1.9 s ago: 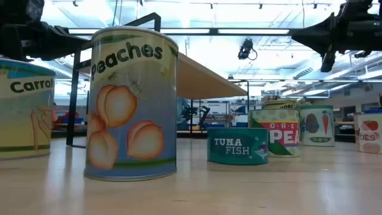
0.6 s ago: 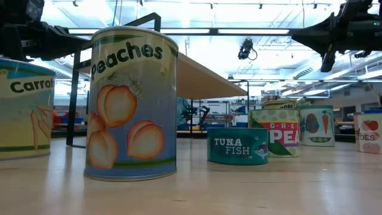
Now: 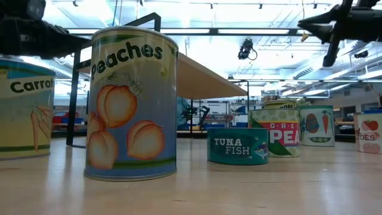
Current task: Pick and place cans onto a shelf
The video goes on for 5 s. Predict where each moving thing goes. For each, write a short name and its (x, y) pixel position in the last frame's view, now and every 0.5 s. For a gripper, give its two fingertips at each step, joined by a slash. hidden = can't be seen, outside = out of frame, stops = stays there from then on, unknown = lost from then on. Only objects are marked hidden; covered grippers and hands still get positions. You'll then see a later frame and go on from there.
carrots can: (20, 109) (20, 109) (20, 109) (20, 109) (20, 109) (20, 109) (20, 109) (20, 109) (23, 109) (28, 110) (32, 110)
robot's left gripper: (93, 42)/(93, 42) (87, 1)/(87, 1) (88, 5)/(88, 5) outside outside outside outside outside outside outside outside
robot's right gripper: (299, 21)/(299, 23) (309, 13)/(308, 15) (311, 7)/(310, 9) outside (276, 1)/(276, 2) (261, 6)/(261, 8) stops

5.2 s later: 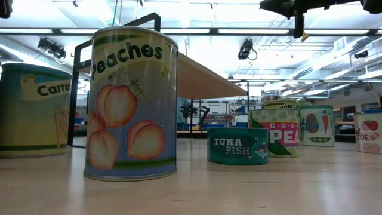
pale green and blue can: hidden hidden hidden hidden (165, 30) (182, 54) (189, 62) (189, 68) (190, 71) (192, 71) (193, 71)
robot's left gripper: outside outside outside outside (159, 45)/(164, 26) (179, 60)/(185, 51) (185, 72)/(188, 66) (186, 72)/(187, 68) (188, 74)/(190, 70) stops
robot's right gripper: (260, 5)/(260, 7) (259, 5)/(260, 6) (259, 4)/(260, 6) (259, 5)/(259, 7) (259, 8)/(259, 10) (259, 12)/(259, 14) (259, 15)/(259, 17) (259, 15)/(259, 17) (259, 13)/(259, 15) (260, 10)/(261, 12) (266, 3)/(267, 5)

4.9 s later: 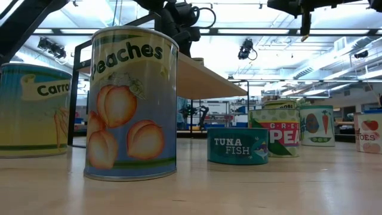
robot's left gripper: (190, 74)/(193, 70) (190, 74)/(193, 70) (189, 74)/(193, 70) (188, 74)/(193, 70) (189, 74)/(194, 70) (190, 74)/(195, 69) (190, 73)/(195, 68) (188, 70)/(195, 65) (185, 68)/(193, 62) (176, 60)/(184, 54) (184, 55)/(188, 42)

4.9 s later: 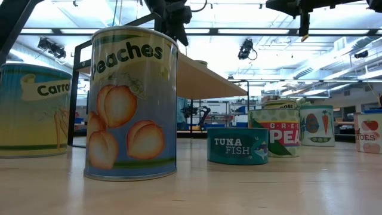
robot's left gripper: (182, 56)/(187, 45) (190, 48)/(190, 45) (200, 54)/(207, 50) (201, 59)/(205, 56) (198, 63)/(199, 61) (192, 51)/(191, 48) (172, 63)/(174, 59) (181, 71)/(183, 69) (174, 64)/(176, 63) (184, 67)/(184, 60) (187, 76)/(187, 73)
robot's right gripper: (266, 4)/(266, 5) (266, 4)/(266, 6) outside outside outside/(258, 1) outside outside/(258, 1) outside stops

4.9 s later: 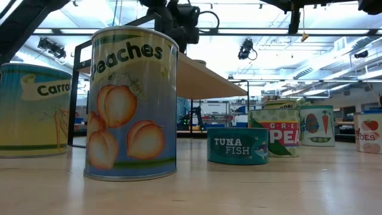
robot's left gripper: (186, 75)/(186, 72) (186, 76)/(188, 76) (184, 75)/(184, 72) (179, 65)/(178, 65) (178, 65)/(179, 62) (182, 65)/(185, 64) (186, 74)/(189, 73) (183, 76)/(185, 74) (183, 75)/(186, 74) (187, 74)/(190, 72) (182, 72)/(184, 71)
robot's right gripper: outside outside outside outside (240, 29)/(240, 29) (220, 59)/(222, 62) (210, 69)/(212, 71) (209, 67)/(211, 69) (211, 69)/(213, 71) (212, 70)/(213, 71) (214, 72)/(215, 73)

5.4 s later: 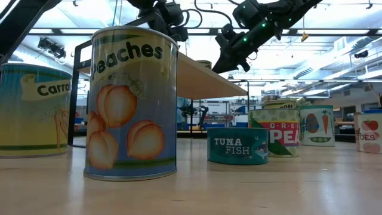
yellow-labelled fruit can: (280, 124) (280, 124) (280, 124) (280, 124) (280, 124) (280, 124) (280, 124) (280, 124) (280, 124) (278, 118) (266, 78)
robot's left gripper: (178, 70)/(180, 69) (179, 70)/(182, 68) (179, 70)/(182, 68) (184, 71)/(186, 70) (178, 51)/(179, 48) (164, 41)/(164, 35) (157, 36)/(157, 30) (151, 33)/(151, 28) (148, 35)/(148, 29) stops
robot's right gripper: (212, 72)/(213, 73) (207, 73)/(208, 73) (207, 70)/(207, 70) (214, 66)/(214, 66) (228, 48)/(228, 48) (255, 45)/(255, 49) (280, 78)/(274, 88) (273, 91)/(267, 97) (276, 105)/(269, 109) (279, 119)/(271, 120) (273, 72)/(264, 78)

